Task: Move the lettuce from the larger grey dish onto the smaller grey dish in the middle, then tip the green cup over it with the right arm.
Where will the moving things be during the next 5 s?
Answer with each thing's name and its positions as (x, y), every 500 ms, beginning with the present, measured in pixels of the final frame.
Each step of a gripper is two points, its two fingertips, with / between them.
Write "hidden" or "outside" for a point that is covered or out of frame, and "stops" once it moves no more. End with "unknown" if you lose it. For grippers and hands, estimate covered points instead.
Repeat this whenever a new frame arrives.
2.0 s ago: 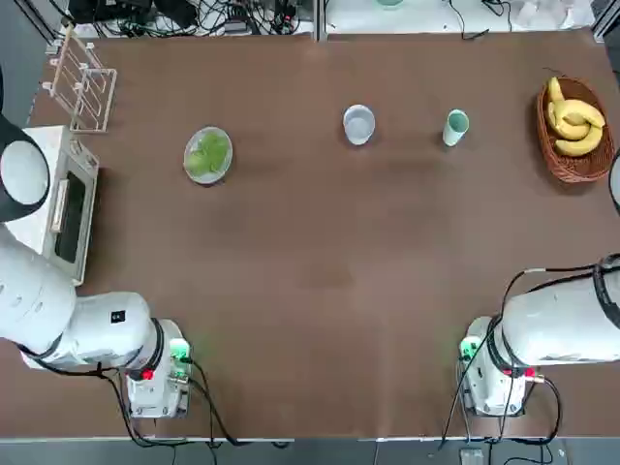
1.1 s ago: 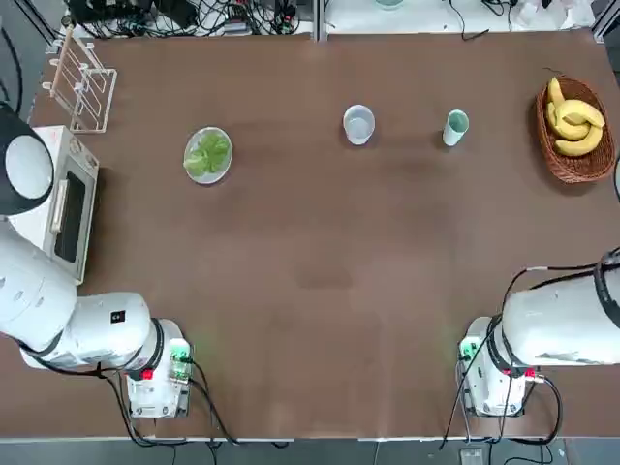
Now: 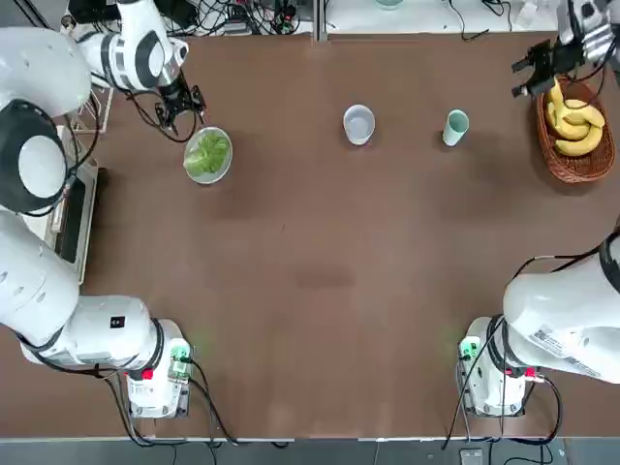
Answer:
green lettuce leaf: (207, 155) (207, 155) (208, 155) (201, 153) (217, 126) (258, 102) (317, 110) (349, 122) (354, 121) stops
green cup: (455, 127) (455, 127) (455, 127) (455, 127) (455, 127) (455, 127) (454, 127) (454, 126) (452, 125) (447, 114) (443, 105)
left gripper: (175, 135)/(202, 123) (188, 158)/(210, 144) (197, 158)/(211, 148) (195, 151)/(202, 147) (212, 120)/(218, 117) (251, 95)/(257, 93) (308, 106)/(314, 104) (340, 121)/(346, 117) (344, 123)/(350, 118) (344, 124)/(352, 115) (342, 125)/(354, 110)
right gripper: (512, 68)/(512, 94) (499, 101)/(499, 127) (481, 109)/(480, 136) (473, 110)/(472, 136) (466, 111)/(466, 138) (460, 111)/(461, 139) (456, 115)/(456, 140) (453, 118)/(452, 141) (451, 117)/(450, 139) (446, 106)/(445, 127) (441, 97)/(441, 119)

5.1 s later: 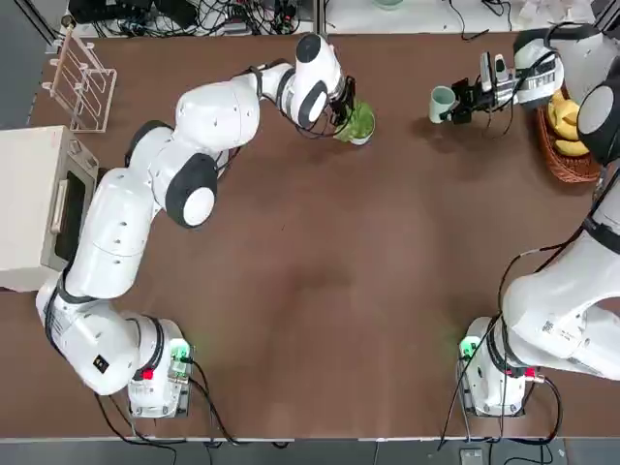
green cup: (442, 104) (435, 90) (420, 83) (405, 88) (389, 92) (392, 95) (389, 98) (385, 103) (381, 110) (378, 115) (376, 121)
left gripper: (342, 125)/(355, 108) (329, 111)/(345, 88) (289, 78)/(308, 52) (222, 59)/(248, 42) (155, 41)/(187, 31) (81, 23)/(118, 15) (77, 31)/(115, 26) (84, 43)/(122, 41) (83, 51)/(118, 50) (83, 61)/(117, 60) (86, 64)/(119, 62)
right gripper: (440, 95)/(440, 117) (432, 83)/(434, 102) (417, 78)/(420, 95) (402, 83)/(405, 99) (387, 88)/(390, 104) (389, 91)/(393, 107) (385, 94)/(388, 109) (382, 98)/(382, 113) (379, 103)/(377, 117) (377, 107)/(374, 119) (380, 113)/(371, 123)

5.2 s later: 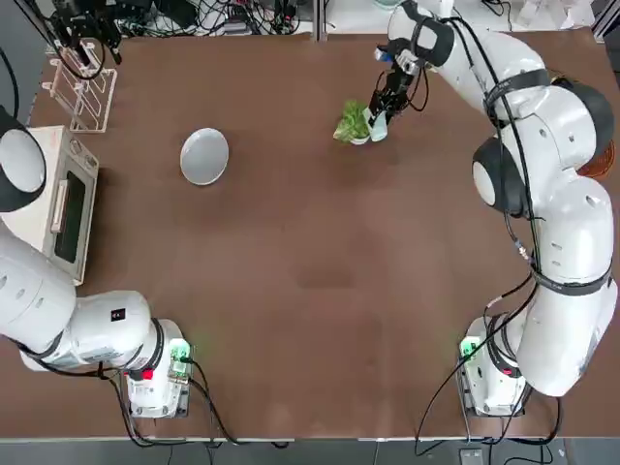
green cup: (376, 123) (376, 115) (376, 113) (374, 113) (373, 115) (371, 117) (372, 118) (371, 121) (370, 119) (372, 112) (385, 102)
right gripper: (382, 116)/(370, 124) (385, 111)/(370, 116) (386, 110)/(369, 114) (386, 112)/(368, 114) (384, 115)/(366, 115) (383, 118)/(364, 117) (383, 119)/(364, 117) (382, 121)/(362, 118) (382, 121)/(361, 116) (382, 112)/(365, 111) (389, 98)/(383, 107)

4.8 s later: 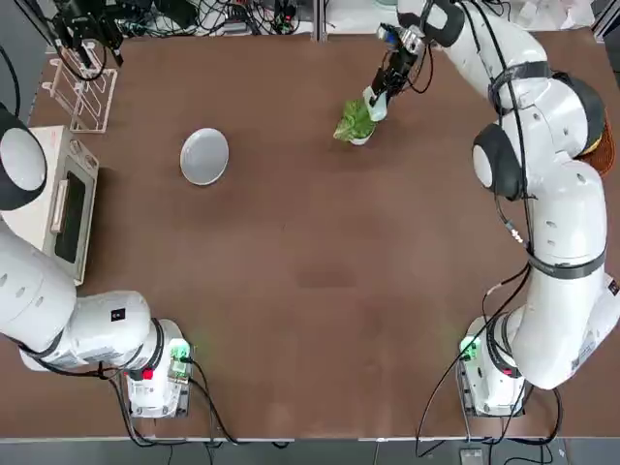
green cup: (375, 103) (400, 101) (437, 112) (460, 118) (461, 126) (462, 134) stops
left gripper: (89, 66)/(121, 65) (77, 37)/(111, 37) (75, 21)/(109, 19) (79, 21)/(114, 19) (79, 19)/(113, 17) (78, 17)/(113, 15) (77, 15)/(112, 13) (75, 11)/(110, 9) outside outside outside
right gripper: (383, 101)/(371, 105) (398, 95)/(400, 109) (435, 108)/(441, 124) (456, 113)/(462, 133) (457, 121)/(463, 141) (457, 128)/(463, 149) (462, 120)/(470, 149) (471, 111)/(482, 142) (472, 90)/(482, 115) (472, 65)/(480, 84) (472, 40)/(477, 53)

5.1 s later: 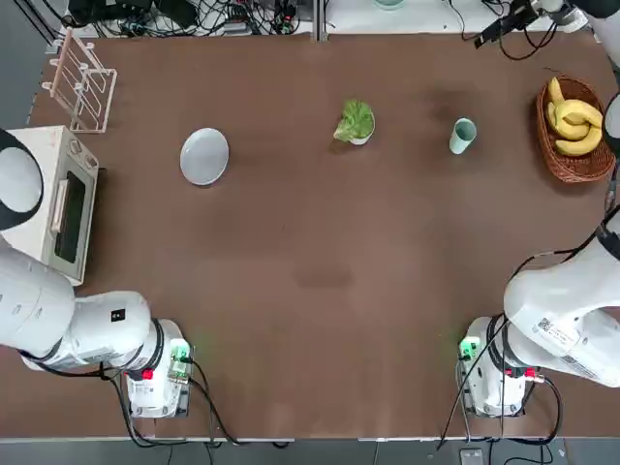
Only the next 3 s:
right gripper: (472, 35)/(477, 46) (491, 22)/(511, 28) (502, 14)/(532, 17) outside outside outside outside

